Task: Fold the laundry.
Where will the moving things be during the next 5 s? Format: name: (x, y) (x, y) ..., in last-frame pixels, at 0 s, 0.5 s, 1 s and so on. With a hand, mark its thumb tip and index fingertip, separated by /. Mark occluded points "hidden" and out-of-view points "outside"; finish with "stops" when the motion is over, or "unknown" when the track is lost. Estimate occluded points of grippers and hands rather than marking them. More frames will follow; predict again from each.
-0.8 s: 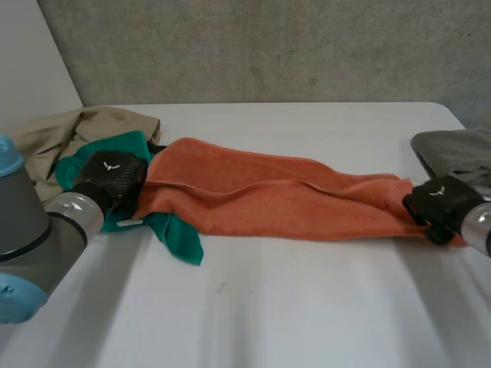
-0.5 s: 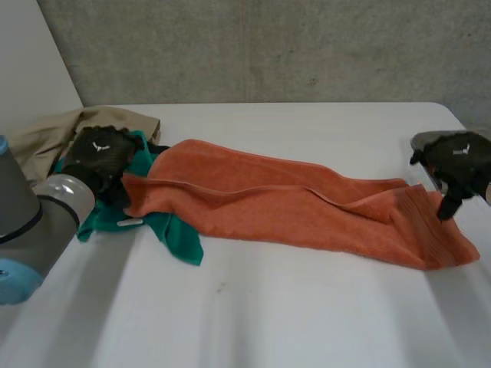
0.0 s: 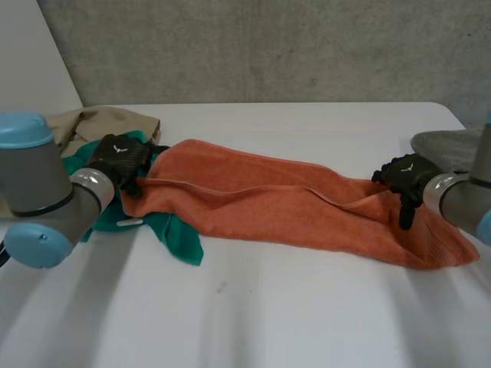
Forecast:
orange towel: (295, 206) (295, 61) (284, 130) (286, 192) (298, 210) (293, 192) (290, 195) (293, 196) (295, 196) (304, 199) (319, 202)
left robot hand: (138, 195)/(156, 150) outside outside (131, 217)/(146, 193) (130, 206)/(148, 182) (154, 155)/(166, 122) (156, 163)/(174, 107) (154, 178)/(173, 112) (144, 181)/(160, 112) (134, 181)/(147, 110) (127, 184)/(138, 113)
right robot hand: (404, 226)/(375, 179) outside outside (437, 213)/(417, 189) (454, 207)/(432, 185) (419, 163)/(405, 132) (433, 186)/(417, 141) outside outside outside outside

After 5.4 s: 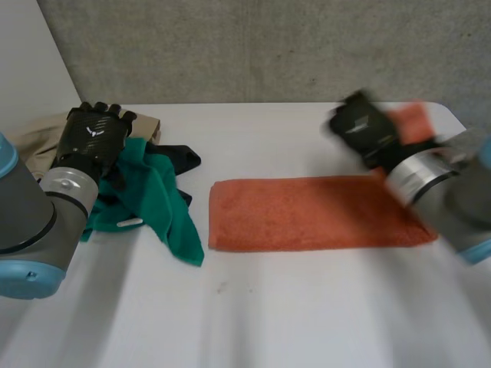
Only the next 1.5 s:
orange towel: (331, 205) (314, 209) (301, 212) (302, 212)
left robot hand: (120, 186)/(131, 116) (176, 204)/(193, 142) (224, 221)/(245, 170) (237, 232)/(259, 195)
right robot hand: (365, 157)/(332, 127) (358, 194)/(328, 145) (354, 224)/(329, 161) (363, 229)/(343, 166)

